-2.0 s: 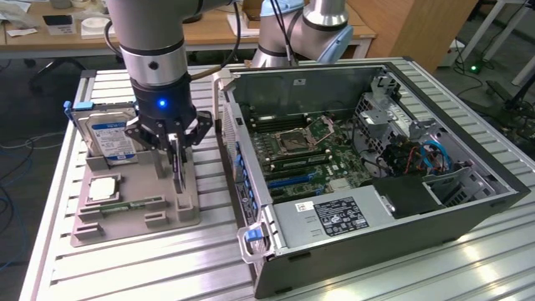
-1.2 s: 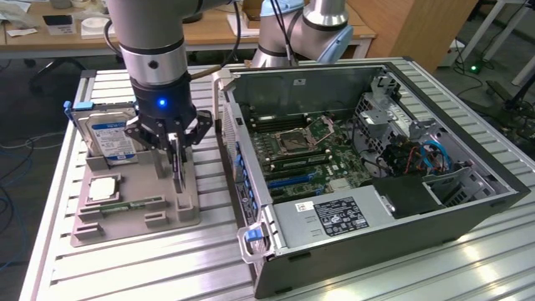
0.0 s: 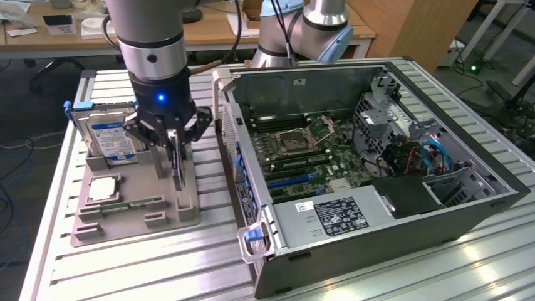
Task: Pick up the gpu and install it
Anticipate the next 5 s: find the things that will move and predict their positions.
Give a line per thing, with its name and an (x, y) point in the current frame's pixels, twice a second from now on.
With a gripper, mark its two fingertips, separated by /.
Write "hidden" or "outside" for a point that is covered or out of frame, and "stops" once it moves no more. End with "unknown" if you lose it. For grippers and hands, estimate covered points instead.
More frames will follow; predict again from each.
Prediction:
graphics card: (176, 160) (176, 159) (176, 158) (176, 157) (176, 155) (175, 153) (175, 152) (175, 151) (174, 149) stops
gripper: (182, 157)/(172, 158) (182, 156)/(172, 157) (182, 155)/(172, 157) (182, 154)/(172, 155) (182, 152)/(171, 153) (181, 151)/(171, 152) (181, 150)/(171, 151) (181, 149)/(171, 150) stops

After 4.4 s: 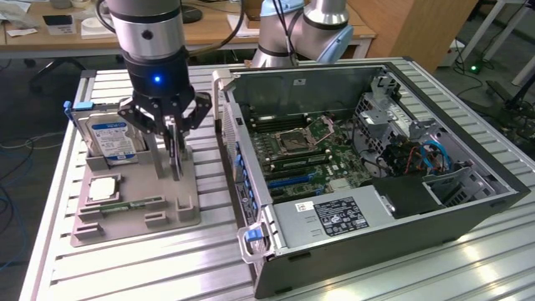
graphics card: (174, 148) (174, 147) (173, 146) (173, 145) (173, 144) (173, 142) (173, 140) (172, 137) (171, 131) (170, 126) (169, 122)
gripper: (181, 146)/(170, 147) (180, 145)/(170, 146) (180, 144)/(170, 145) (180, 143)/(169, 144) (180, 142)/(169, 143) (180, 141)/(169, 142) (180, 140)/(169, 141) (179, 136)/(168, 137) (178, 130)/(167, 131) (177, 126)/(166, 127) (177, 122)/(165, 123)

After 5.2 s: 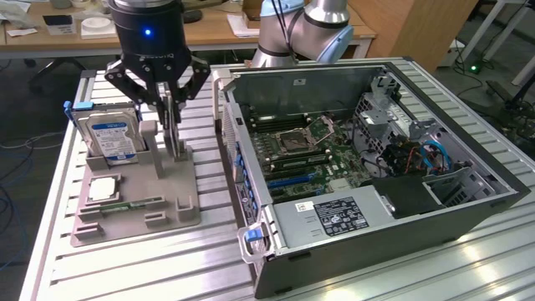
graphics card: (169, 120) (168, 117) (168, 115) (167, 112) (167, 109) (167, 108) (166, 106) (166, 103) (166, 101) (165, 99) (165, 95)
gripper: (176, 121)/(165, 122) (176, 117)/(164, 118) (175, 115)/(164, 116) (175, 113)/(163, 114) (175, 110)/(163, 111) (175, 109)/(162, 110) (174, 107)/(162, 108) (174, 105)/(162, 106) (174, 104)/(161, 105) (173, 102)/(161, 103) (173, 99)/(160, 99)

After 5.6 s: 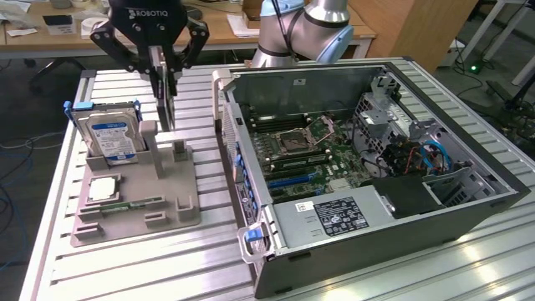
graphics card: (164, 90) (163, 85) (162, 84) (163, 84) (168, 83) (174, 82) (178, 82) (181, 81) (182, 81) stops
gripper: (172, 95)/(159, 95) (171, 90)/(158, 91) (171, 88)/(158, 89) (171, 88)/(158, 88) (176, 87)/(163, 88) (182, 87)/(169, 88) (186, 87)/(173, 87) (188, 87)/(175, 87) (189, 87)/(176, 87) stops

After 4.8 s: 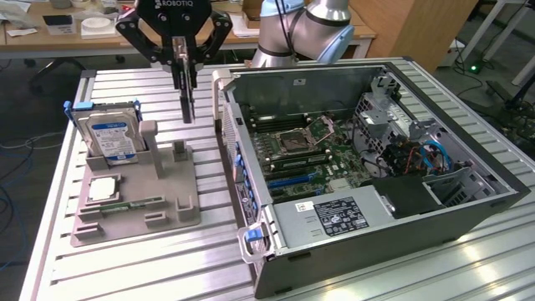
graphics card: (185, 81) (187, 81) (191, 80) (197, 80) (202, 79) (207, 79) (211, 79) (216, 79) (221, 79) (225, 79) (229, 79)
gripper: (192, 86)/(179, 87) (194, 86)/(181, 87) (197, 86)/(185, 87) (203, 86)/(190, 86) (208, 85)/(195, 86) (210, 85)/(198, 86) (215, 85)/(203, 85) (220, 84)/(209, 85) (224, 84)/(212, 85) (227, 84)/(215, 84) (231, 83)/(219, 84)

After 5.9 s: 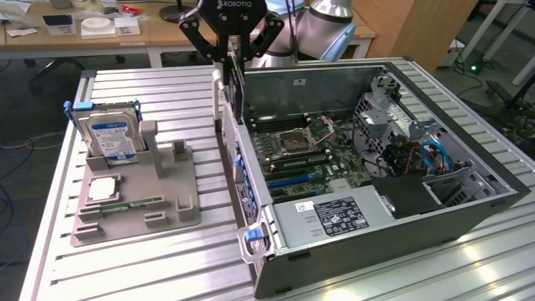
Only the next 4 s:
graphics card: (236, 79) (240, 79) (245, 79) (250, 79) (254, 79) (261, 79) (268, 79) (273, 80) (276, 80)
gripper: (238, 83)/(226, 84) (242, 83)/(230, 83) (247, 84)/(236, 84) (247, 84)/(236, 84) (254, 84)/(243, 84) (260, 84)/(249, 84) (267, 84)/(256, 84) (272, 83)/(261, 84) (274, 84)/(264, 84)

